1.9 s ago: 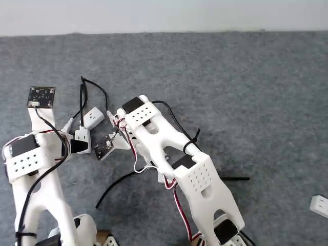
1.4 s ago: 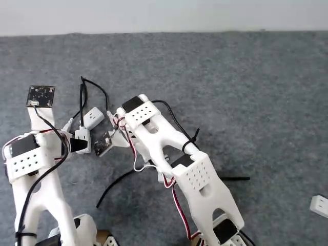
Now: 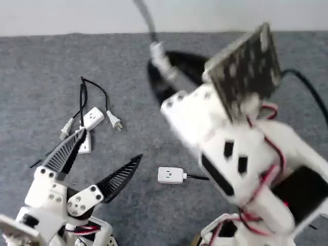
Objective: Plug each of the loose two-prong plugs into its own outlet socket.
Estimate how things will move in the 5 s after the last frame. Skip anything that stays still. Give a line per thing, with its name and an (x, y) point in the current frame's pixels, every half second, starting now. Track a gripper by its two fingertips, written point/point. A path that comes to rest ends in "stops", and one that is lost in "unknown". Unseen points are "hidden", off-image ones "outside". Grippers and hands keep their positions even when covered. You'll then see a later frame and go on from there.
white two-prong plug with black cord: (155, 42) (75, 89) (73, 118) (100, 160) (98, 155) (92, 136) (98, 173) (131, 179) (134, 172) (156, 209) (167, 242)
left gripper: (86, 128)/(142, 154) (88, 118)/(144, 154) (71, 103)/(129, 130) (56, 100)/(121, 112) (63, 105)/(124, 121) (78, 124)/(135, 161) (68, 117)/(130, 149) (67, 117)/(131, 137) (79, 112)/(136, 135) (82, 112)/(138, 135) (82, 114)/(134, 133)
right gripper: (150, 63)/(163, 51) (95, 113)/(103, 99) (97, 130)/(103, 116) (111, 141)/(116, 126) (111, 139)/(116, 125) (110, 132)/(116, 118) (105, 149)/(111, 134) (125, 160)/(129, 151) (122, 160)/(126, 147) (133, 159)/(135, 153) (142, 162)/(146, 157)

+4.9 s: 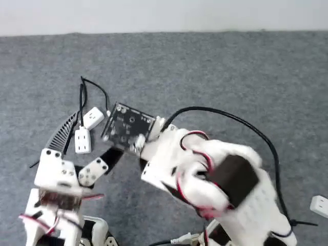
white two-prong plug with black cord: (167, 242) (167, 242) (167, 242) (167, 242) (164, 228) (159, 206) (154, 184) (114, 151) (104, 145) stops
left gripper: (79, 111)/(134, 132) (92, 123)/(134, 137) (97, 113)/(141, 123) (101, 108)/(145, 117) (104, 108)/(148, 117) (107, 108)/(150, 119) (110, 109)/(153, 122) (111, 109)/(154, 122) (110, 109)/(153, 122) (89, 111)/(134, 120) (66, 119)/(112, 122)
right gripper: (140, 160)/(143, 155) (153, 168)/(156, 164) (147, 133)/(150, 128) (145, 114)/(149, 111) (146, 111)/(151, 109) (147, 112)/(152, 110) (149, 113)/(154, 111) (149, 113)/(154, 111) (148, 111)/(153, 109) (161, 111)/(166, 109) (167, 122)/(173, 120)

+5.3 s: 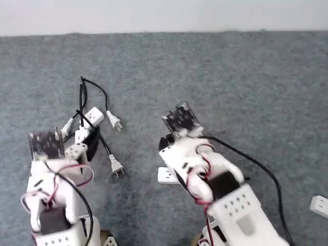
white two-prong plug with black cord: (104, 145) (104, 145) (104, 145) (104, 145) (104, 145) (104, 145) (107, 142) (112, 138) (112, 123) (110, 94) (90, 91)
left gripper: (56, 128)/(99, 127) (34, 134)/(69, 119) (23, 137)/(57, 119) (17, 138)/(49, 117) (16, 137)/(49, 116) (16, 137)/(49, 116) (16, 137)/(49, 116) (17, 136)/(50, 116) (29, 125)/(66, 109) (58, 112)/(102, 107) (85, 118)/(133, 131)
right gripper: (161, 138)/(168, 135) (133, 162)/(143, 154) (115, 156)/(130, 147) (107, 157)/(124, 148) (108, 162)/(124, 154) (109, 166)/(123, 158) (112, 166)/(123, 160) (114, 163)/(123, 158) (117, 148)/(126, 143) (125, 120)/(135, 113) (117, 115)/(125, 105)

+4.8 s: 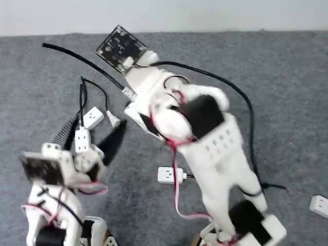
white two-prong plug with black cord: (109, 78) (71, 111) (68, 141) (73, 146) (74, 138) (83, 138) (85, 133) (97, 150) (160, 191) stops
left gripper: (78, 114)/(126, 119) (92, 121)/(140, 144) (95, 122)/(142, 146) (97, 122)/(143, 146) (98, 122)/(144, 148) (98, 124)/(146, 152) (99, 128)/(151, 155) (103, 125)/(152, 153) (99, 124)/(150, 149) stops
right gripper: (132, 108)/(141, 98) (101, 129)/(108, 117) (99, 156)/(106, 143) (102, 160)/(109, 147) (102, 152)/(109, 138) (108, 154)/(116, 137) (108, 148)/(116, 133) (111, 157)/(119, 142) (123, 165)/(127, 156) (123, 165)/(127, 156) (122, 163)/(127, 152)

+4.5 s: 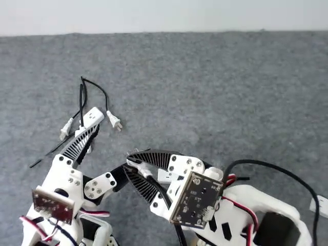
white two-prong plug with black cord: (159, 191) (159, 189) (159, 186) (162, 182) (165, 179) (165, 178) (164, 177) (163, 176) (165, 175) (168, 173) (177, 172)
left gripper: (99, 124)/(150, 149) (100, 124)/(151, 149) (101, 124)/(151, 149) (103, 124)/(152, 149) (106, 124)/(154, 150) (108, 124)/(156, 151) (106, 123)/(154, 150) (104, 123)/(152, 150) (105, 123)/(152, 150) (105, 123)/(152, 148) (100, 121)/(148, 142)
right gripper: (123, 165)/(127, 156) (122, 163)/(127, 152) (121, 160)/(126, 149) (122, 159)/(128, 145) (125, 156)/(132, 145) (127, 155)/(133, 145) (128, 156)/(135, 143) (130, 156)/(139, 141) (138, 154)/(147, 139) (140, 153)/(148, 141) (146, 150)/(153, 138)

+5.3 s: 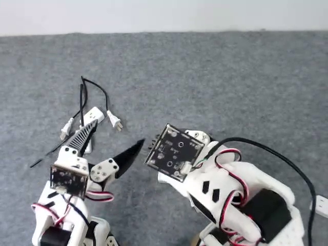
white two-prong plug with black cord: (182, 172) (180, 169) (178, 166) stops
left gripper: (97, 119)/(145, 138) (94, 116)/(141, 132) (91, 112)/(137, 125) (89, 110)/(134, 121) stops
right gripper: (149, 148)/(156, 136) (160, 163)/(172, 151) (172, 177)/(188, 167) (176, 187)/(195, 177) (178, 192)/(196, 183) (180, 194)/(197, 186) (178, 192)/(195, 183) (179, 193)/(195, 184) (181, 194)/(193, 188) (182, 193)/(192, 188) (184, 192)/(194, 187)

